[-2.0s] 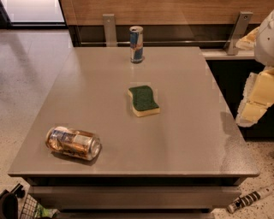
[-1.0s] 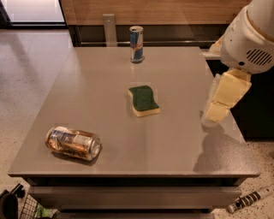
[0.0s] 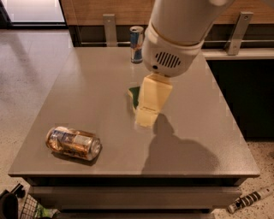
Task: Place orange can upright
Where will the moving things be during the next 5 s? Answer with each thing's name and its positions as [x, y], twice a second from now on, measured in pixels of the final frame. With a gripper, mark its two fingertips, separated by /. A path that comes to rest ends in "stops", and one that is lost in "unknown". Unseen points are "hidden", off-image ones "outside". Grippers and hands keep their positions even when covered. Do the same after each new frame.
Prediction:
robot gripper: [143, 129]/[152, 54] [127, 130]/[136, 56] [120, 134]/[130, 61] [107, 140]/[120, 69] [91, 148]/[106, 78] [74, 156]/[92, 88] [66, 160]/[86, 95] [61, 163]/[86, 104] [56, 166]/[86, 113] [64, 155]/[79, 126] [64, 154]/[77, 127]

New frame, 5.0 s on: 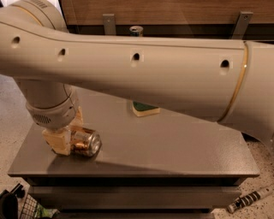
orange can: [73, 140] [72, 137] [72, 134] [76, 118] [80, 106] [81, 110] [74, 115] [67, 117] [63, 118] [70, 123] [74, 125]
robot gripper: [64, 154]/[77, 127] [64, 151]/[77, 124] [64, 148]/[77, 121] [68, 132]/[80, 106] [75, 121]/[85, 95] [76, 124]/[85, 98] [68, 128]/[76, 101] [60, 129]/[71, 102] [56, 130]/[67, 104] [63, 134]/[73, 109] [68, 138]/[77, 113]

